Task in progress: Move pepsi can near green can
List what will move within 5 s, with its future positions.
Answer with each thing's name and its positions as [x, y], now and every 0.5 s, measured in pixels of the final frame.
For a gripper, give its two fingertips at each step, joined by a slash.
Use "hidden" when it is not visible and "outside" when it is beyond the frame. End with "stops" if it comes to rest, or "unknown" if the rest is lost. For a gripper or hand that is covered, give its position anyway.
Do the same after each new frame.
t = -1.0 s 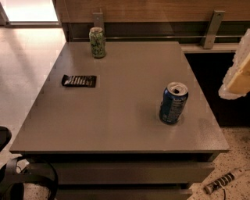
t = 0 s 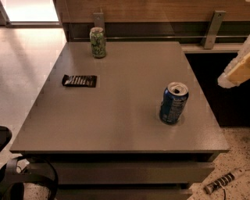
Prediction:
robot gripper: [221, 83]/[247, 0] [209, 91]/[232, 22] [203, 100]/[226, 36] [198, 107]/[221, 46] [192, 112]/[215, 57] [186, 116]/[209, 67] [179, 119]/[200, 74] [170, 120]/[190, 79] [162, 121]/[180, 85] [162, 112]/[178, 90] [165, 104]/[180, 87]

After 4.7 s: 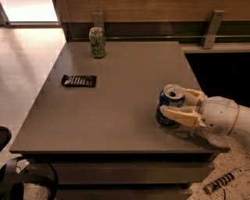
blue pepsi can: [170, 105] [175, 97] [176, 75] [175, 45] [162, 34] [145, 33] [134, 39] [125, 44] [120, 47] [117, 48] [116, 48]
robot gripper: [162, 109]/[177, 92] [167, 101]/[182, 84] [167, 77]/[183, 62] [167, 46]/[182, 34] [154, 33]/[167, 23] [138, 33]/[149, 23] [127, 39]/[138, 29] [118, 44]/[128, 34] [113, 47]/[123, 37] [110, 49]/[119, 39] [109, 49]/[118, 39]

